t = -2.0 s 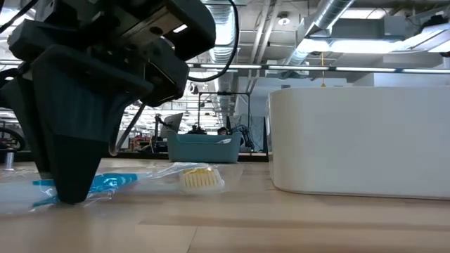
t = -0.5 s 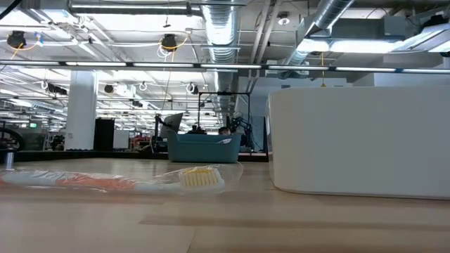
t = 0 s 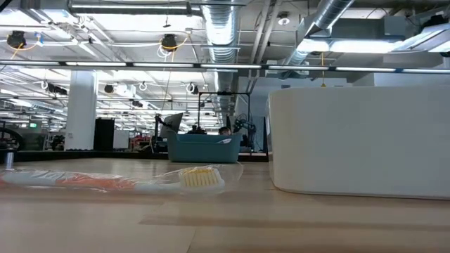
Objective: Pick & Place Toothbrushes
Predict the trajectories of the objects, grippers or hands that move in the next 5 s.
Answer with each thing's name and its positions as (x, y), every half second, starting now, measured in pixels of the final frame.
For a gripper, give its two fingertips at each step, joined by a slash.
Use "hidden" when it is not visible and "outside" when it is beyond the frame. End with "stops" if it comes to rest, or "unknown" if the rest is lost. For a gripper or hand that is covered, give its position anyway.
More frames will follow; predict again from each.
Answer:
blue wrapped toothbrush: hidden hidden hidden hidden hidden hidden hidden (360, 51) (361, 82) hidden hidden
robot's right gripper: outside outside outside outside outside outside (327, 1)/(327, 3) (335, 71)/(335, 72) (343, 103)/(343, 103) (354, 138)/(354, 138) (355, 151)/(355, 151)

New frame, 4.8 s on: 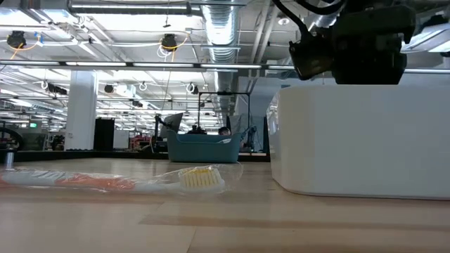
robot's right gripper: (357, 151)/(357, 151) (353, 150)/(353, 151) (351, 131)/(350, 139) (304, 11)/(307, 45) outside outside outside outside outside outside outside

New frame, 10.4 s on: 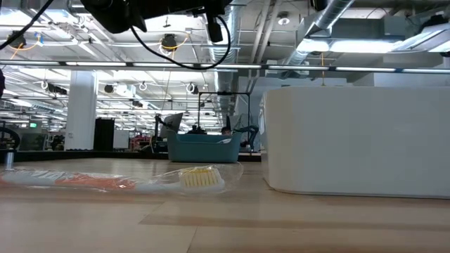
purple wrapped toothbrush: hidden hidden hidden hidden hidden hidden hidden hidden hidden (204, 81) (202, 116)
robot's left gripper: outside outside outside outside outside outside outside outside (233, 24)/(234, 23) (210, 81)/(210, 80) (199, 120)/(199, 120)
robot's right gripper: outside outside outside outside outside outside outside outside outside outside/(306, 0) outside/(306, 12)

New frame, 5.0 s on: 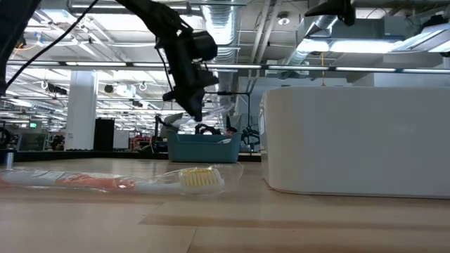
purple wrapped toothbrush: (202, 116) (201, 121) (204, 125) (208, 137) stops
robot's left gripper: (199, 120)/(199, 120) (197, 123)/(198, 123) (198, 125)/(198, 125) (197, 142)/(197, 142) (197, 144)/(200, 144) (202, 116)/(210, 115) (237, 54)/(244, 46) (261, 12)/outside outside (181, 30)/outside (195, 20)/outside
robot's right gripper: outside/(306, 12) (294, 2)/(301, 23) (292, 5)/(299, 25) (292, 6)/(299, 26) (292, 7)/(299, 26) (292, 7)/(299, 27) (292, 5)/(300, 26) outside/(307, 0) outside outside outside

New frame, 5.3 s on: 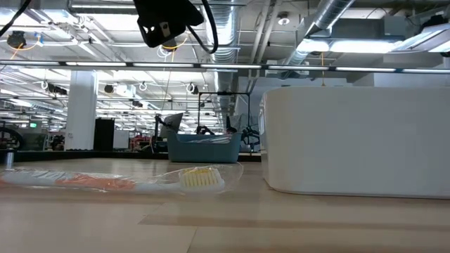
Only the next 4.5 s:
robot's left gripper: (200, 20)/outside (202, 20)/outside (202, 20)/outside (206, 18)/outside outside outside outside outside outside outside

